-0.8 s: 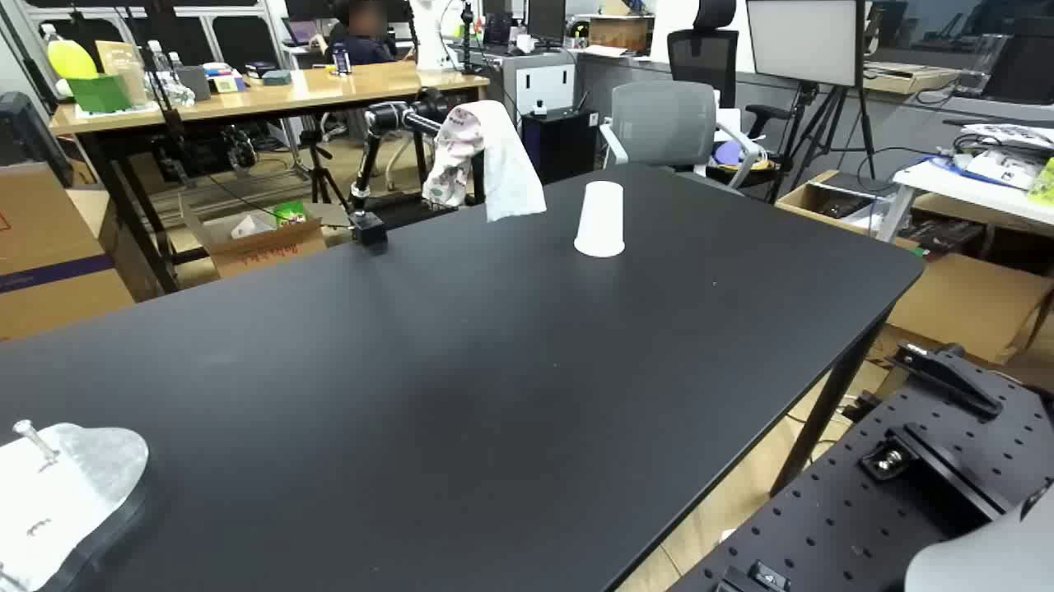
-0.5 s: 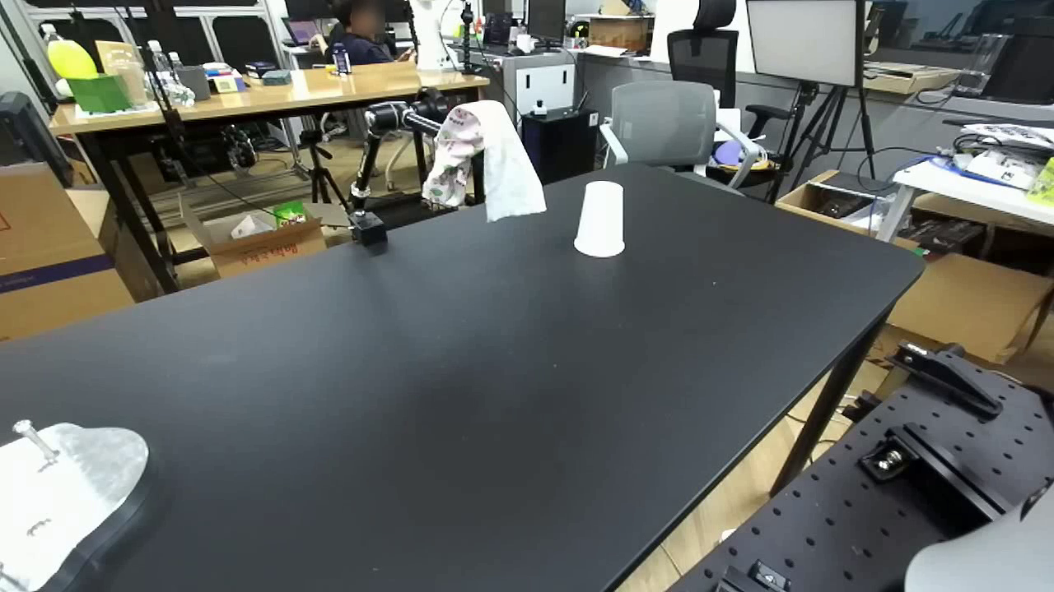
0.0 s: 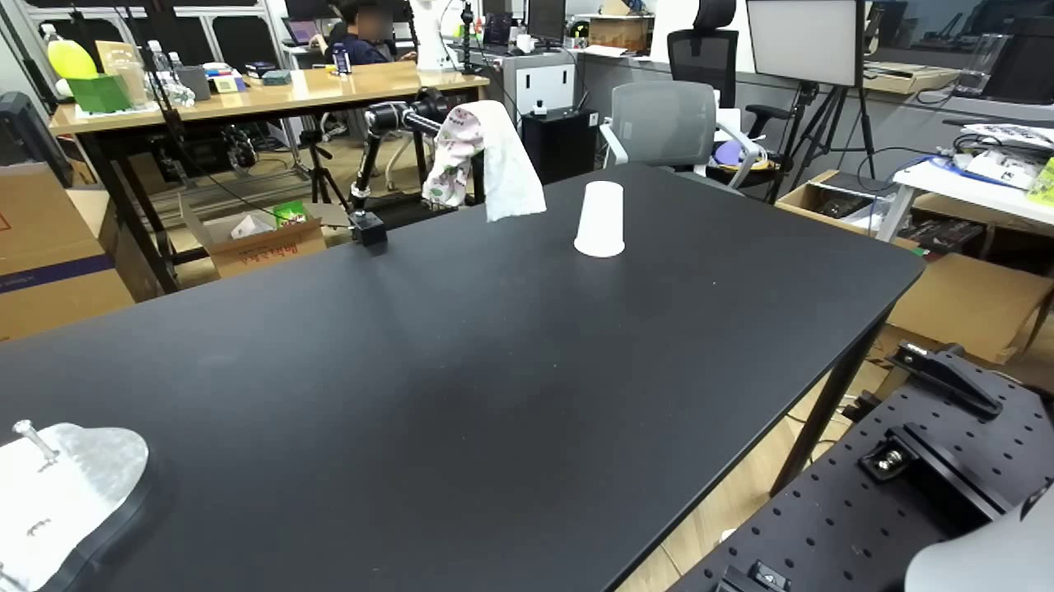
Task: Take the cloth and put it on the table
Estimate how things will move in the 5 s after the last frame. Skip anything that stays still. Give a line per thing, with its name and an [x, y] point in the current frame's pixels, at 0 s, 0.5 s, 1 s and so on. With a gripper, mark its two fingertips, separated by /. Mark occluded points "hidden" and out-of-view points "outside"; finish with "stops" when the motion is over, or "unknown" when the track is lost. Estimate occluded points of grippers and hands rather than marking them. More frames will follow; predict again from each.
white floral-patterned cloth: [486, 159] [486, 159] [486, 159] [486, 159] [486, 159] [486, 159] [486, 159] [486, 160] [472, 167] [446, 178] [420, 189]
gripper: outside outside outside [576, 16]/[517, 49] [518, 67]/[458, 93] [508, 74]/[450, 99] [506, 81]/[452, 107] [499, 95]/[469, 111] [485, 101]/[483, 102] [453, 98]/[453, 98] [362, 120]/[361, 120]

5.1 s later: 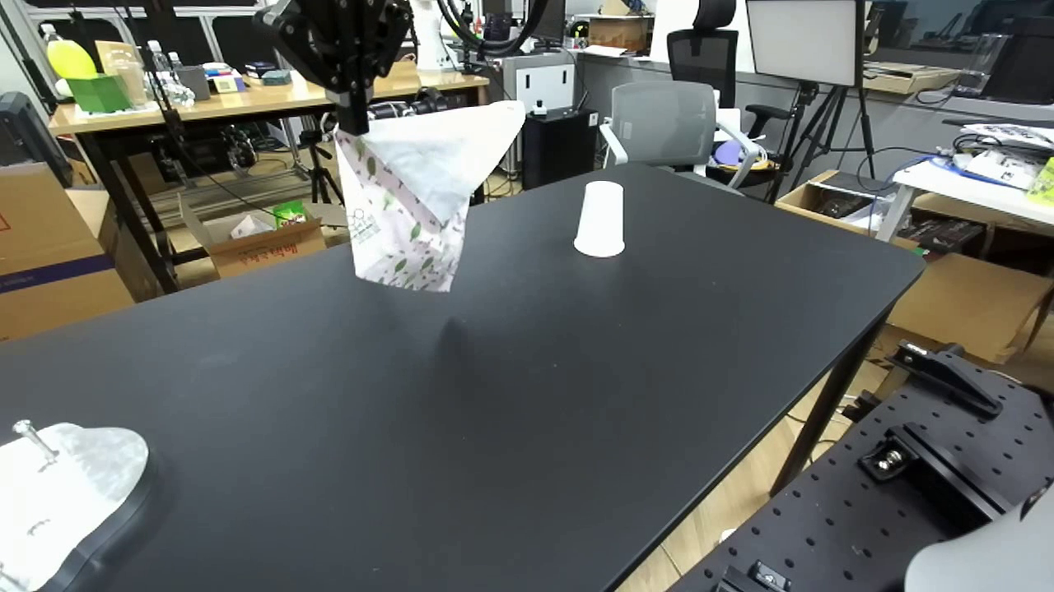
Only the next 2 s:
white floral-patterned cloth: [417, 191] [392, 284] [381, 350] [389, 368] [389, 368]
gripper: [355, 129]/[354, 129] [373, 185]/[372, 186] [410, 199]/[401, 205] [435, 181]/[398, 209] [439, 169]/[384, 212]

